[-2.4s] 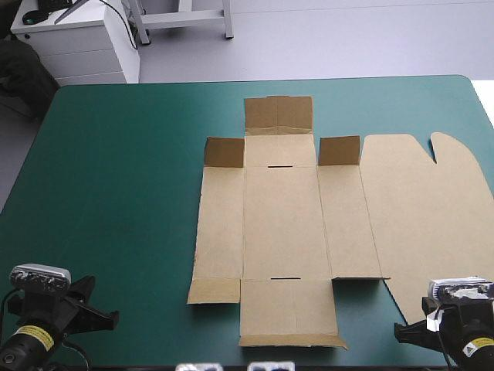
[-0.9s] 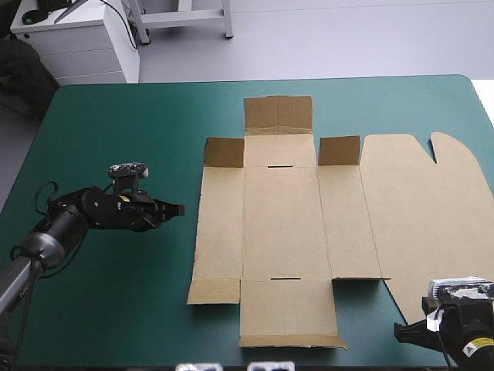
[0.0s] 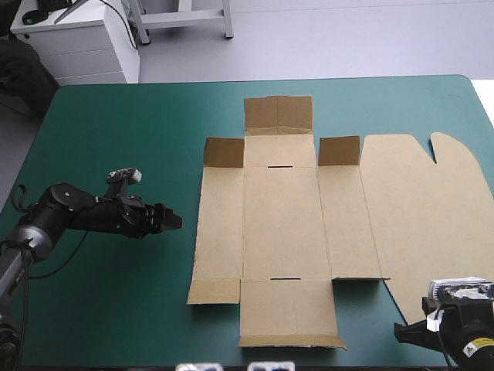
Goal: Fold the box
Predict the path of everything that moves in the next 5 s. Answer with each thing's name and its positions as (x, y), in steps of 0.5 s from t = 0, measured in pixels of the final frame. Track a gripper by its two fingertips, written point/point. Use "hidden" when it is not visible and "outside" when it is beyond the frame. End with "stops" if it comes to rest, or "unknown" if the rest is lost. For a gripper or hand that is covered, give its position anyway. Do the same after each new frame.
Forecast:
brown cardboard box: (337, 226) (337, 226) (337, 226) (338, 225) (339, 225) (335, 218) (301, 217) (266, 230) (278, 234) (282, 237) (283, 237)
left gripper: (180, 219)/(181, 226) (189, 227)/(189, 233) (203, 230)/(200, 237) (224, 225)/(219, 233) (234, 217)/(228, 225) (226, 188)/(221, 190) (227, 143)/(225, 143) (249, 127)/(249, 132) (264, 132)/(264, 139) (270, 136)/(270, 144) (270, 137)/(270, 145)
right gripper: (398, 327)/(425, 299) (398, 327)/(425, 299) (398, 327)/(425, 299) (398, 327)/(425, 299) (398, 327)/(425, 299) (398, 327)/(425, 299) (398, 327)/(425, 299) (398, 327)/(425, 299) (401, 317)/(427, 284) (406, 254)/(430, 226) (405, 174)/(428, 155)

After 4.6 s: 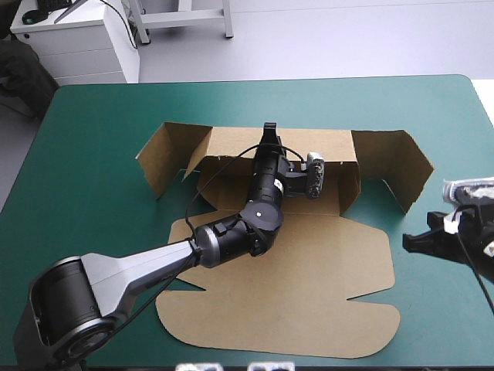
brown cardboard box: (283, 237) (283, 237) (283, 237) (283, 237) (282, 237) (278, 238) (275, 239) (273, 240) (272, 240) (272, 240) (277, 240)
right gripper: (408, 241)/(431, 214) (405, 160)/(427, 143) (398, 113)/(417, 105) (386, 116)/(401, 114) (375, 135)/(389, 135) (375, 139)/(386, 140) (366, 158)/(376, 162) (353, 178)/(362, 182) (346, 182)/(355, 190) (341, 184)/(350, 196) (342, 178)/(350, 188)

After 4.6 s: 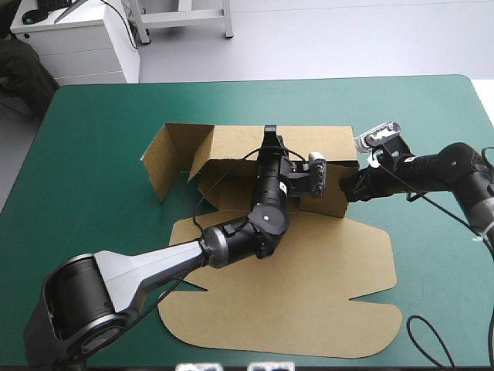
brown cardboard box: (272, 240) (278, 240) (283, 240) (288, 240) (292, 240) (293, 240) (293, 240) (291, 239) (296, 243) (282, 254) (282, 256)
left gripper: (271, 135)/(271, 144) (274, 136)/(274, 145) (278, 137)/(278, 146) (285, 140)/(285, 151) (297, 146)/(296, 165) (301, 151)/(306, 172) (254, 129)/(299, 134) (155, 70)/(244, 132) (105, 80)/(166, 107) (87, 94)/(114, 108) (93, 99)/(119, 113)
right gripper: (340, 184)/(349, 197) (342, 178)/(351, 187) (343, 172)/(352, 178) (343, 167)/(353, 171) (340, 165)/(351, 170) (339, 165)/(350, 169) (339, 165)/(350, 169) (337, 164)/(351, 168) (344, 157)/(359, 161) (344, 168)/(359, 171) (344, 171)/(358, 172)

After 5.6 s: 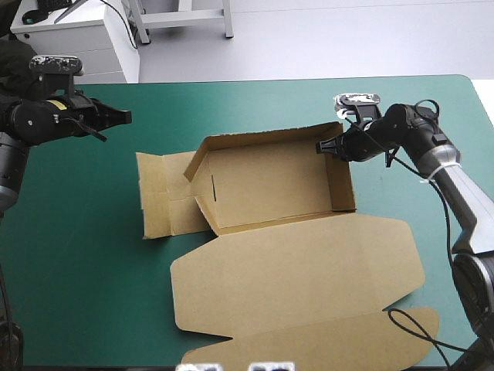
brown cardboard box: (286, 250) (286, 242) (286, 242) (286, 242) (286, 242) (285, 234) (283, 205) (280, 178) (270, 170) (275, 165) (276, 164)
left gripper: (96, 103)/(122, 117) (99, 110)/(124, 122) (100, 112)/(125, 125) (101, 115)/(126, 128) (101, 115)/(126, 129) (98, 110)/(122, 124) (94, 103)/(111, 119) (96, 98)/(104, 113) (144, 102)/(144, 107) (157, 93)/(158, 99) (163, 93)/(164, 99)
right gripper: (334, 157)/(347, 158) (329, 144)/(344, 147) (344, 115)/(364, 115) (340, 143)/(362, 139) (330, 158)/(348, 154) (334, 155)/(346, 152) (351, 128)/(365, 128) (366, 103)/(382, 105) (361, 97)/(380, 99) (362, 93)/(381, 96) (359, 92)/(376, 95)

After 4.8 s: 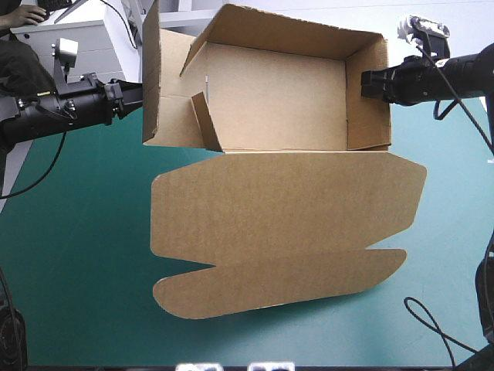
brown cardboard box: (278, 162) (275, 168) (271, 174) (264, 181) (244, 191) (223, 196) (208, 204) (213, 207) (222, 229) (221, 237) (235, 247)
left gripper: (158, 90)/(159, 96) (169, 97)/(170, 103) (181, 103)/(181, 109) (187, 112)/(187, 118) (177, 127)/(176, 133) (161, 131)/(161, 137) (149, 139)/(132, 144) (145, 141)/(124, 145) (158, 149)/(144, 151) (162, 155)/(148, 155) (175, 166)/(160, 166)
right gripper: (363, 91)/(381, 94) (354, 92)/(371, 95) (344, 93)/(360, 97) (330, 96)/(345, 99) (301, 102)/(316, 105) (273, 110)/(289, 112) (260, 119)/(275, 120) (265, 122)/(281, 123) (280, 138)/(293, 138) (285, 150)/(297, 148) (294, 158)/(306, 156)

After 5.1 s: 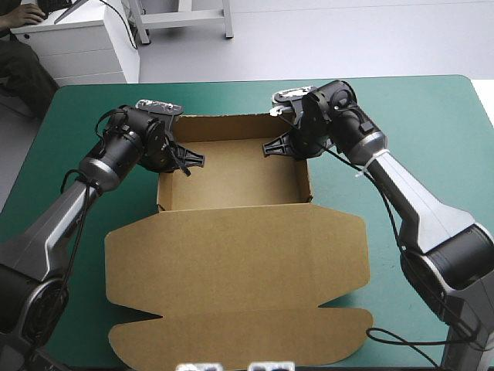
brown cardboard box: (237, 248) (238, 258) (239, 264) (239, 263) (243, 264) (248, 265) stops
left gripper: (177, 168)/(161, 168) (181, 179)/(167, 179) (184, 186)/(172, 185) (187, 186)/(174, 185) (192, 187)/(175, 184) (197, 189)/(176, 184) (200, 173)/(174, 167) (190, 144)/(160, 137) (153, 169)/(146, 178) (114, 211)/(134, 239) (99, 265)/(119, 298)
right gripper: (295, 159)/(307, 157) (294, 175)/(306, 172) (294, 184)/(305, 181) (295, 184)/(306, 181) (293, 183)/(310, 179) (290, 182)/(316, 177) (291, 161)/(320, 159) (294, 136)/(323, 134) (300, 148)/(327, 146) (306, 168)/(330, 165) (307, 181)/(322, 177)

